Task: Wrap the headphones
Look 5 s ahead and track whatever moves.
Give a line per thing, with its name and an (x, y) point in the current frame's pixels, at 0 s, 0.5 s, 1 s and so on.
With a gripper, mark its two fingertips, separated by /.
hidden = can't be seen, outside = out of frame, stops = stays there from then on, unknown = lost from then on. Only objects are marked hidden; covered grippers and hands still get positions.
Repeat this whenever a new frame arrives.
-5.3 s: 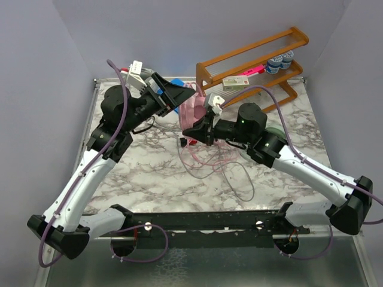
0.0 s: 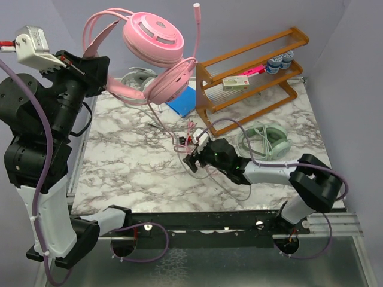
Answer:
pink headphones with cable: (145, 59) (148, 64) (151, 69) (154, 74) (157, 79) (160, 84) (163, 89) (166, 94) (169, 99) (172, 105) (175, 110)
robot's left gripper: (104, 57)/(106, 56) (106, 65)/(107, 64) (104, 67)/(106, 66) (112, 67)/(114, 66) (120, 63)/(121, 63) (125, 63)/(126, 62) (128, 59)/(129, 58) (130, 54)/(131, 53) (135, 60)/(136, 59) (141, 88)/(142, 87) (155, 102)/(157, 102)
robot's right gripper: (183, 159)/(194, 145) (184, 112)/(184, 112) (240, 40)/(240, 40) (243, 92)/(243, 91) (219, 161)/(233, 143) (202, 160)/(214, 140) (186, 146)/(198, 126) (178, 143)/(181, 130) (178, 149)/(178, 147) (179, 140)/(179, 138) (179, 114)/(179, 112)

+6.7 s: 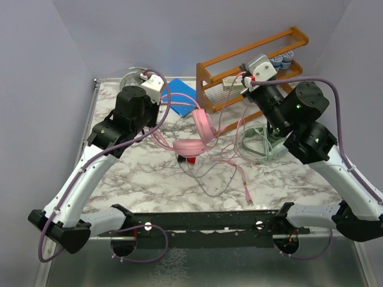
pink headphones with cable: (186, 127) (178, 118) (168, 108) (157, 97) (147, 87) (137, 77) (126, 66) (116, 56) (106, 46) (96, 36) (85, 25)
robot's left gripper: (157, 110)/(158, 110) (169, 106)/(170, 107) (165, 102)/(166, 102) (114, 82)/(115, 82) (139, 75)/(141, 75) (149, 108)/(150, 109) (158, 123)/(159, 124) (122, 91)/(124, 91) (54, 26)/(56, 25) (25, 27)/(27, 26) (15, 38)/(17, 36)
robot's right gripper: (240, 65)/(241, 64) (225, 70)/(227, 68) (223, 60)/(224, 59) (248, 73)/(251, 72) (252, 55)/(254, 54) (265, 21)/(268, 20) (268, 10)/(270, 9) (263, 54)/(264, 54) (256, 91)/(259, 90) (269, 99)/(283, 101) (288, 83)/(310, 92)

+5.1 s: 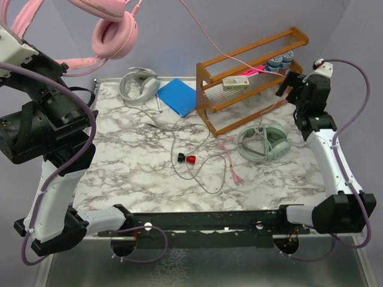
pink headphones with cable: (84, 24) (119, 39) (127, 51) (129, 57) (117, 49) (131, 64) (184, 115) (202, 136) (220, 150) (231, 161) (241, 155)
robot's left gripper: (18, 40)/(20, 38) (55, 48)/(57, 47) (68, 58)/(70, 57) (79, 62)/(81, 61) (48, 50)/(50, 49) (82, 66)/(84, 65) (147, 94)/(148, 94) (176, 115)/(177, 116) (196, 129)/(197, 130) (213, 142)/(214, 143) (223, 140)/(224, 141)
robot's right gripper: (281, 84)/(303, 92) (252, 100)/(269, 103) (243, 93)/(255, 90) (203, 101)/(212, 84) (197, 117)/(202, 106) (225, 86)/(225, 86) (275, 46)/(275, 46) (282, 18)/(282, 18) (245, 13)/(245, 13) (235, 22)/(236, 22) (224, 30)/(224, 30)

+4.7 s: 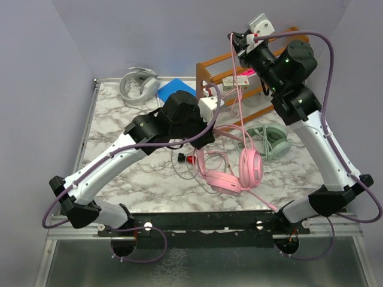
pink headphones with cable: (232, 162) (245, 152) (256, 139) (252, 116) (240, 106) (223, 112) (211, 117) (208, 118) (196, 95) (194, 63) (188, 49)
robot's left gripper: (214, 139)/(215, 140) (228, 136)/(229, 137) (228, 122)/(229, 122) (220, 110)/(221, 110) (211, 100)/(213, 100) (189, 101)/(190, 101) (177, 94)/(179, 94) (177, 89)/(178, 89) (173, 77)/(174, 77) (167, 64)/(168, 63) (157, 61)/(158, 60)
robot's right gripper: (231, 33)/(231, 33) (221, 33)/(221, 33) (229, 31)/(229, 31) (231, 23)/(231, 23) (236, 24)/(236, 24) (235, 29)/(235, 29) (228, 43)/(228, 42) (222, 65)/(223, 64) (211, 84)/(212, 83) (197, 107)/(198, 106) (191, 129)/(191, 117)

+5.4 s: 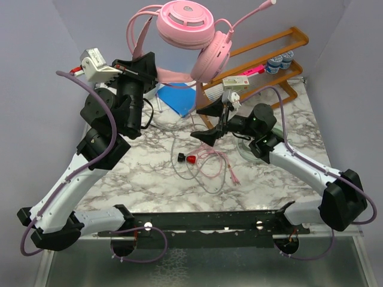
pink headphones with cable: (183, 43) (186, 46) (186, 45) (182, 62) (177, 85) (171, 107) (165, 126) (166, 142) (177, 136) (192, 126) (202, 105)
robot's left gripper: (151, 54)/(152, 53) (150, 53)/(151, 52) (140, 54)/(142, 53) (139, 67)/(141, 66) (148, 85)/(150, 85) (131, 98)/(132, 98) (128, 103)/(130, 104) (141, 108)/(142, 109) (150, 103)/(152, 104) (163, 94)/(164, 95) (167, 83)/(168, 83)
robot's right gripper: (190, 133)/(196, 112) (173, 137)/(174, 122) (172, 158)/(172, 156) (175, 155)/(174, 152) (179, 120)/(179, 118) (184, 97)/(184, 97) (196, 95)/(197, 95) (207, 96)/(208, 94) (216, 96)/(218, 94) (205, 110)/(206, 107) (193, 120)/(193, 118)

